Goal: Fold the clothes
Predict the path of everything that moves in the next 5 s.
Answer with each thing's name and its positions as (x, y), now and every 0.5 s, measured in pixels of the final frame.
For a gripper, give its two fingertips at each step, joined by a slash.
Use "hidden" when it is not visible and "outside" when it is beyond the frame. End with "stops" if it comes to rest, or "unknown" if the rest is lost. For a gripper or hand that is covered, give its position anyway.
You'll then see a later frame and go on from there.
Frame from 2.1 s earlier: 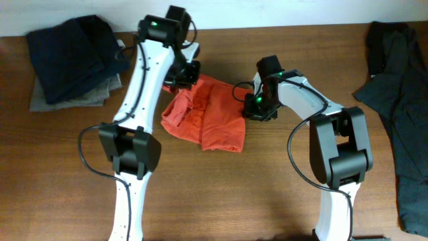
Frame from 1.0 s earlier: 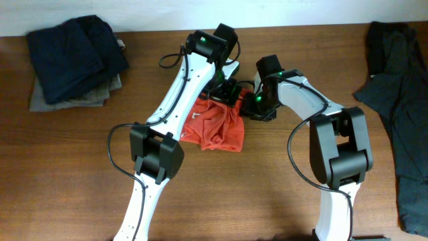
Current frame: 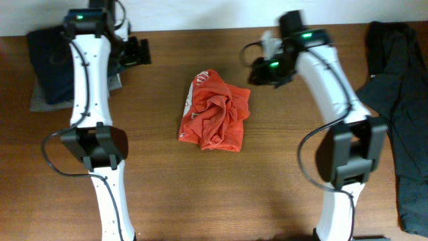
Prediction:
red t-shirt with white lettering: (215, 112) (215, 112) (215, 112) (215, 112) (218, 110) (231, 105) stops
robot's left gripper: (121, 71)/(151, 64) (109, 76)/(138, 67) stops
robot's right gripper: (248, 81)/(260, 81) (220, 83)/(232, 79) (223, 94)/(233, 90) (229, 93)/(229, 93) (247, 85)/(247, 85) (265, 77)/(278, 75) (239, 94)/(252, 93) (230, 106)/(243, 105) (253, 113)/(258, 113) (251, 110)/(264, 110) (218, 113)/(241, 116)

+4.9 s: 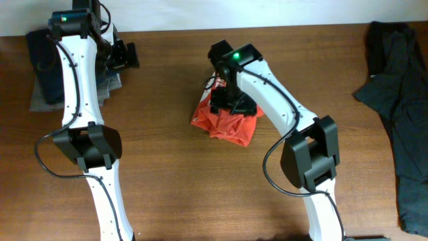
robot's right gripper: (218, 113)/(243, 115) (223, 112)/(243, 116) (229, 114)/(244, 118) (257, 118)/(266, 119) (261, 118)/(271, 119) (238, 98)/(253, 100) (236, 124)/(249, 127) (252, 127)/(254, 127) (258, 130)/(277, 133) (240, 97)/(266, 93) (244, 98)/(261, 92)

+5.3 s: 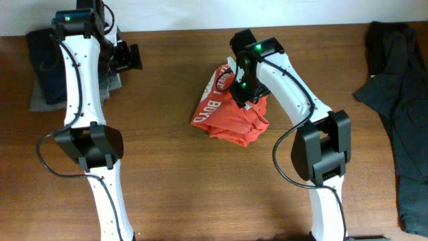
robot's right gripper: (239, 104)/(254, 97) (241, 103)/(251, 98) (262, 96)/(267, 96) (275, 100)/(278, 101) (230, 89)/(258, 83) (227, 82)/(249, 81) (215, 90)/(235, 92) (218, 87)/(237, 90) (228, 90)/(233, 91) (256, 85)/(256, 85) (276, 84)/(277, 84)

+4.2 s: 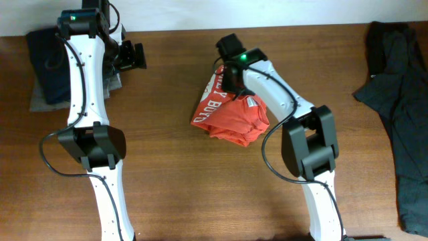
red t-shirt with white lettering: (232, 106) (234, 105) (235, 104) (235, 104) (235, 105) (235, 105) (235, 105) (235, 105) (238, 106) (244, 109) (244, 109)
robot's left gripper: (116, 77)/(146, 69) (116, 77)/(146, 69) (116, 77)/(146, 69) (116, 78)/(146, 69) (116, 78)/(146, 70) (116, 79)/(146, 70) (116, 79)/(146, 70) (116, 78)/(146, 69) (116, 78)/(146, 69) (117, 77)/(147, 68) (127, 75)/(157, 68)
robot's right gripper: (239, 88)/(240, 88) (263, 85)/(263, 85) (278, 84)/(289, 87) (274, 87)/(293, 92) (245, 110)/(252, 111) (253, 144)/(253, 144) (270, 135)/(271, 135) (246, 89)/(252, 90) (249, 110)/(250, 110) (254, 104)/(261, 105) (245, 76)/(248, 77)

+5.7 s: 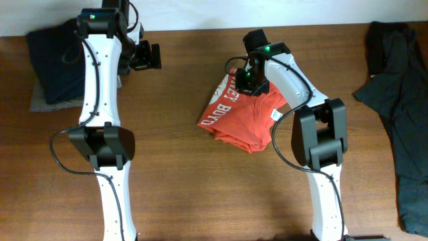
red t-shirt with white lettering: (244, 109) (244, 109) (244, 109) (244, 109) (245, 110) (247, 108) (229, 94) (215, 89) (200, 85) (189, 82) (189, 82)
robot's left gripper: (130, 74)/(160, 69) (136, 73)/(165, 71) (178, 92)/(197, 91) (198, 95)/(214, 93) (223, 103)/(237, 103) (233, 106)/(233, 106) (198, 89)/(199, 89) (169, 90)/(175, 83) (157, 93)/(169, 85) (159, 59)/(177, 57) (116, 47)/(155, 49)
robot's right gripper: (239, 91)/(245, 92) (254, 71)/(284, 79) (284, 70)/(314, 79) (284, 70)/(315, 78) (284, 70)/(315, 78) (285, 71)/(315, 80) (287, 73)/(318, 81) (287, 71)/(318, 79) (287, 71)/(318, 79) (287, 72)/(318, 80) (289, 76)/(321, 83)

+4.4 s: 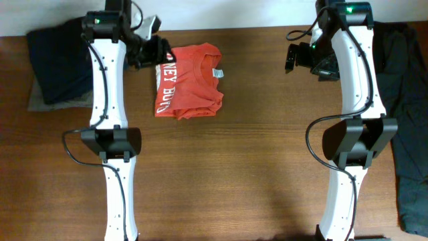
red t-shirt with white lettering: (189, 82) (189, 82) (189, 82) (189, 82) (189, 82) (189, 82) (189, 82) (189, 82) (198, 83) (211, 84) (205, 80)
robot's left gripper: (159, 64)/(176, 61) (129, 40)/(158, 42) (64, 73)/(112, 68) (43, 79)/(92, 68) (66, 75)/(110, 66) (104, 73)/(139, 68) (134, 76)/(162, 71) (153, 84)/(176, 78) (170, 83)/(191, 77) (196, 84)/(198, 84) (191, 77)/(192, 77)

